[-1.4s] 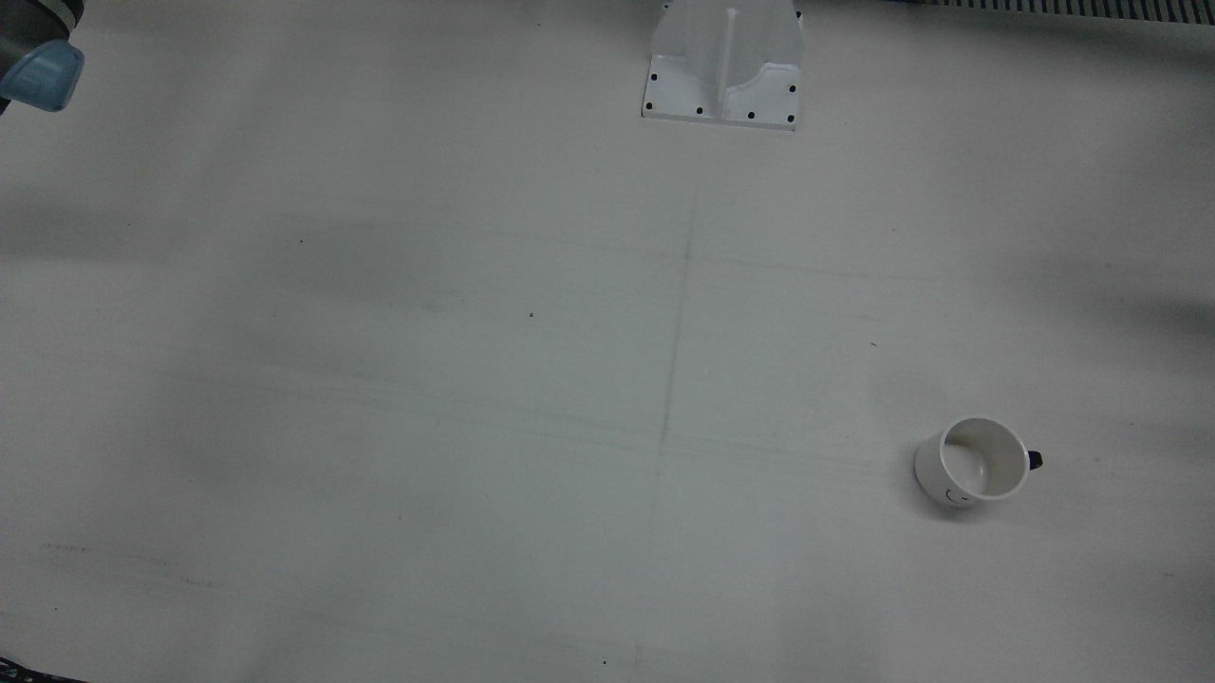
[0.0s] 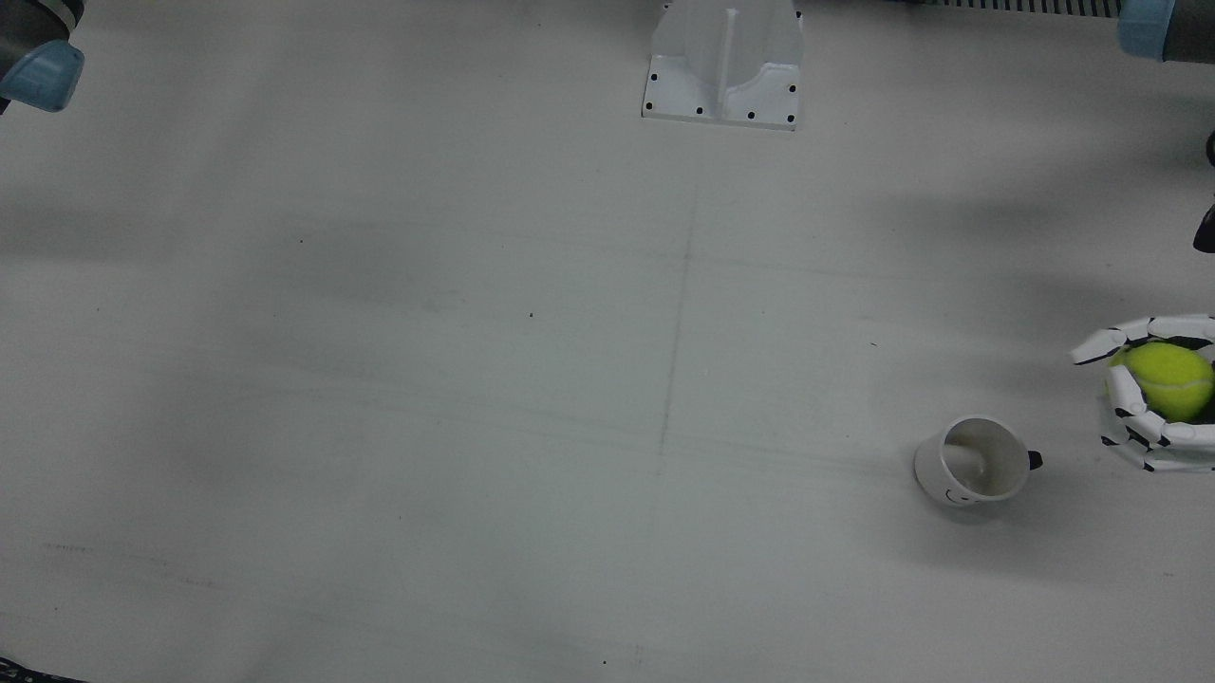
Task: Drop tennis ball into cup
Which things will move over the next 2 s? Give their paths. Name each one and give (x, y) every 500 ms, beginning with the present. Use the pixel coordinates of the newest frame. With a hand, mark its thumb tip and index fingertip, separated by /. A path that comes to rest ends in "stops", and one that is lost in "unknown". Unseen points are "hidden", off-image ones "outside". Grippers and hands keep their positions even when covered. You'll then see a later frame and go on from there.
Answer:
yellow tennis ball: (1166, 383) (1119, 393) (1072, 403) (1026, 427) (981, 456)
five-fingered robot hand: (1073, 359)/(1114, 370) (1034, 368)/(1070, 395) (995, 377)/(1025, 419) (987, 377)/(1019, 463) (992, 374)/(1029, 514)

